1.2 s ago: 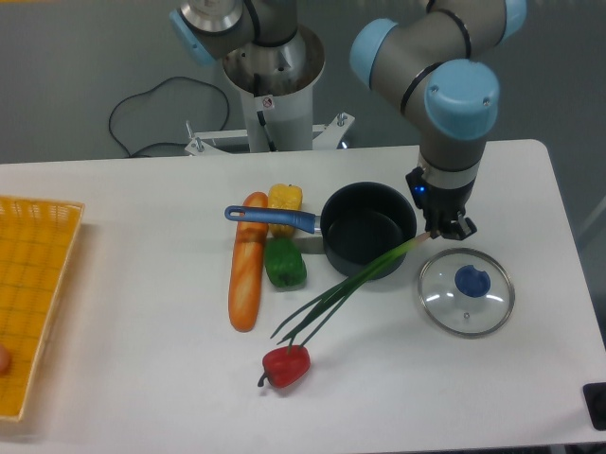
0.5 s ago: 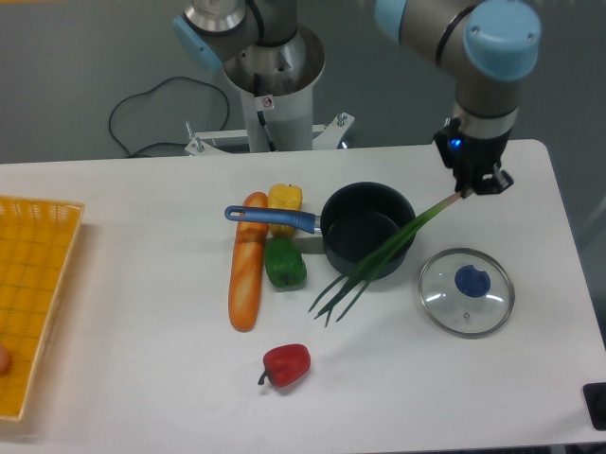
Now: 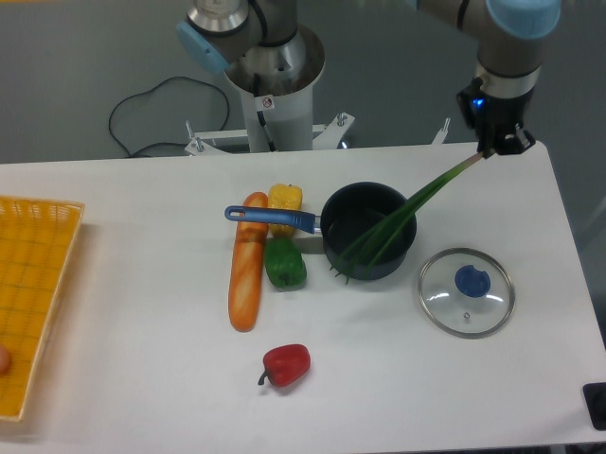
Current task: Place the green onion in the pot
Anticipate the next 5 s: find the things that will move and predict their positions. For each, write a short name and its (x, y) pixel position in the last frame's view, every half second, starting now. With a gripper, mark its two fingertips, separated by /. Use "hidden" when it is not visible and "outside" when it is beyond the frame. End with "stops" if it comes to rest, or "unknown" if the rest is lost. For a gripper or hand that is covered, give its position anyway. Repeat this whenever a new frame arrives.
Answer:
green onion: (402, 215) (412, 187) (412, 172) (411, 178) (415, 187) (406, 196) (401, 201) (398, 207) (396, 210) (399, 209) (403, 208)
gripper: (489, 149)/(482, 144) (497, 121)/(491, 115) (487, 115)/(481, 110) (490, 124)/(485, 118) (488, 130)/(483, 125) (472, 141)/(467, 137) (470, 142)/(465, 137) (454, 162)/(448, 157) (449, 168)/(444, 163) (456, 166)/(449, 159) (461, 163)/(453, 157)

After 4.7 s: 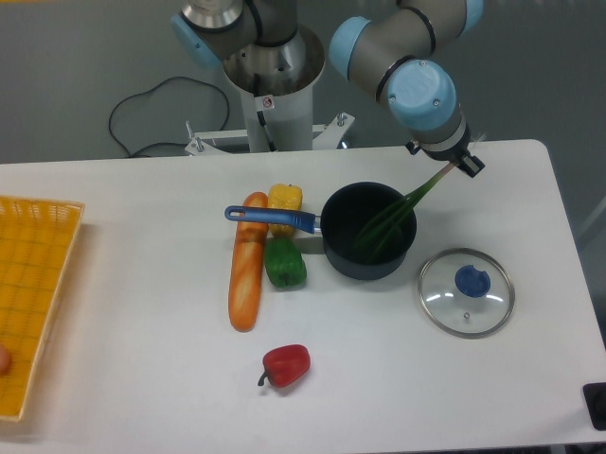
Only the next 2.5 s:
gripper: (457, 165)/(450, 158) (464, 163)/(454, 154) (469, 166)/(449, 151) (481, 174)/(442, 144) (487, 187)/(445, 158) (486, 204)/(441, 176)

